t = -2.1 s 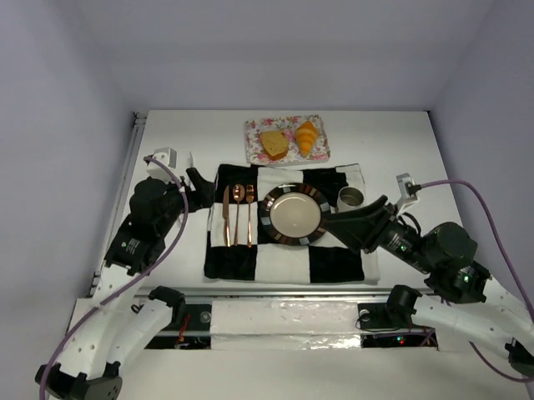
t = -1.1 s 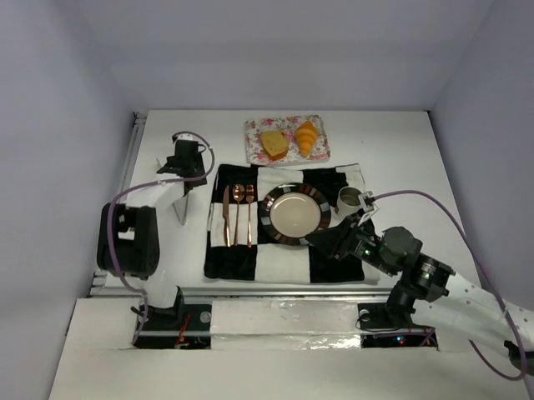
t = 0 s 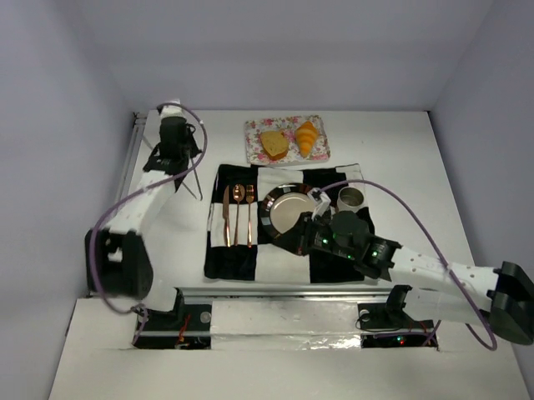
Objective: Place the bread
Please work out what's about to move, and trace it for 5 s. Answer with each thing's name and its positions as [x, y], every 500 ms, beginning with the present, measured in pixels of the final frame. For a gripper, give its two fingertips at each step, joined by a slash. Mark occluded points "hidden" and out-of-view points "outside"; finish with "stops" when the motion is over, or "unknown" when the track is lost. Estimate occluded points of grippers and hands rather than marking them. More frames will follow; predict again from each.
metal tongs: [178, 161] [204, 167] [227, 188] [232, 193] [240, 189] [261, 172] [284, 164] [294, 160] [295, 157] stops
robot's left gripper: [188, 142]/[190, 142] [220, 161]/[221, 160] [232, 182]/[231, 183] [235, 185]/[235, 185] [241, 189]/[238, 197] [234, 184]/[241, 196] [207, 186]/[228, 194] [202, 196]/[225, 204] stops
robot's right gripper: [271, 240]/[271, 240] [239, 213]/[251, 207] [225, 222]/[233, 218] [220, 224]/[221, 221] [229, 216]/[231, 215] [248, 197]/[251, 197] [284, 193]/[291, 194] [291, 176]/[300, 178] [288, 174]/[296, 176] [290, 169]/[298, 171] [291, 175]/[298, 177]

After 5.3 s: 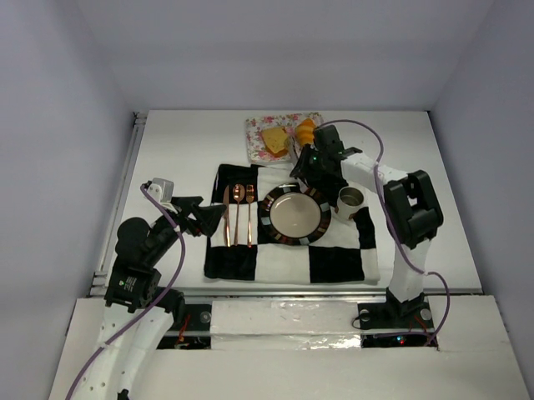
metal tongs: [296, 156] [308, 197] [309, 229] [311, 202] [315, 164] [316, 160] [317, 164] [309, 217] [319, 243] [333, 198] [374, 153]
bread slice: [275, 141] [281, 178] [275, 204] [275, 209] stops
croissant: [306, 135] [306, 135] [306, 135] [306, 135] [306, 135] [307, 134] [308, 139] [289, 181] [302, 205] stops
robot's right gripper: [290, 176]/[293, 177] [306, 209]/[309, 210] [305, 252]/[308, 253] [302, 217]/[309, 219] [310, 172]/[321, 174] [307, 176]/[318, 178] [315, 181]/[319, 182] [309, 239]/[314, 240] [315, 264]/[324, 266] [321, 236]/[328, 238] [367, 161]/[373, 165]

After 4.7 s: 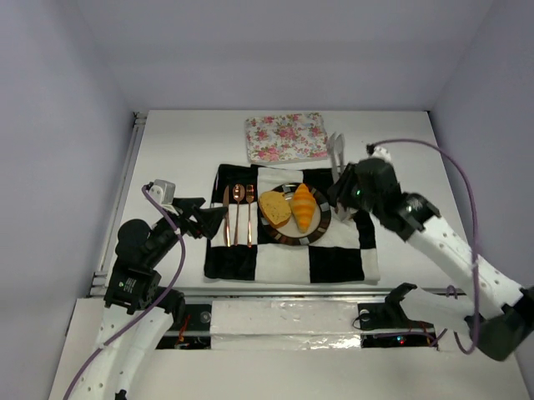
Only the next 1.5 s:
metal tongs: [340, 173] [384, 151] [384, 158] [384, 162]
robot's right gripper: [331, 190]/[338, 192] [370, 156]/[376, 159] [374, 172]/[397, 176] [370, 124]/[387, 136]

